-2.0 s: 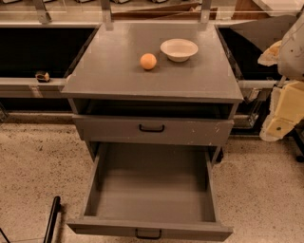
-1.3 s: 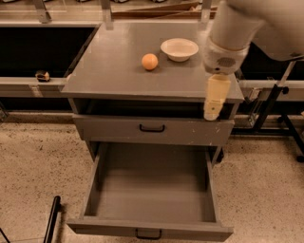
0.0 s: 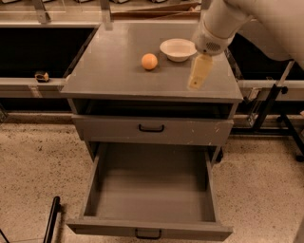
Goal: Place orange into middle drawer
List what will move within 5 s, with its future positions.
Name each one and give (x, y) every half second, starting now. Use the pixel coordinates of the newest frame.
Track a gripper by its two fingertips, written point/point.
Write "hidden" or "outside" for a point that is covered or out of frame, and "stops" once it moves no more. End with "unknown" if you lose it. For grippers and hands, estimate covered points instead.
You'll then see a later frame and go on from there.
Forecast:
orange: (150, 62) (150, 62) (151, 62) (151, 62) (151, 62) (151, 62) (151, 62) (151, 61) (151, 59) (153, 56) (156, 53)
robot gripper with yellow fingers: (192, 88)/(195, 40) (177, 81)/(181, 37) (161, 74)/(168, 34) (148, 69)/(157, 32) (142, 66)/(152, 38) (142, 65)/(150, 44) (142, 65)/(148, 51) (142, 67)/(146, 56) (142, 66)/(144, 56) (144, 62)/(146, 51) (147, 59)/(149, 47)

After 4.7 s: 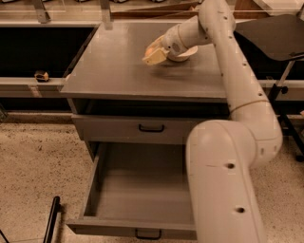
orange: (153, 55) (157, 52) (160, 49) (160, 56) (153, 84) (154, 96) (157, 106) (158, 109) (153, 119) (148, 130) (146, 146)
robot gripper with yellow fingers: (144, 61)/(147, 49) (148, 58)/(150, 46) (151, 56)/(154, 43) (151, 63)/(154, 50) (146, 92)/(145, 77) (147, 107)/(146, 92) (150, 118)/(148, 103) (150, 120)/(149, 104) (145, 130)/(145, 114) (140, 141)/(140, 124) (138, 156)/(139, 140)

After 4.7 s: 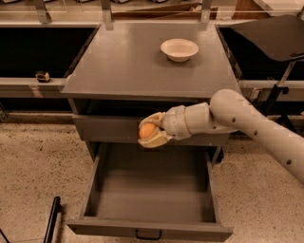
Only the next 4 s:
orange: (148, 131) (145, 154) (143, 165) (144, 174) (149, 190) (148, 195) (149, 196) (148, 195) (145, 194)
robot gripper with yellow fingers: (139, 142)/(140, 125) (137, 164)/(138, 147) (135, 174)/(137, 159) (137, 183)/(138, 168) (143, 200)/(144, 184) (143, 205)/(144, 189) (143, 206)/(144, 190) (145, 208)/(146, 187) (149, 217)/(150, 177)

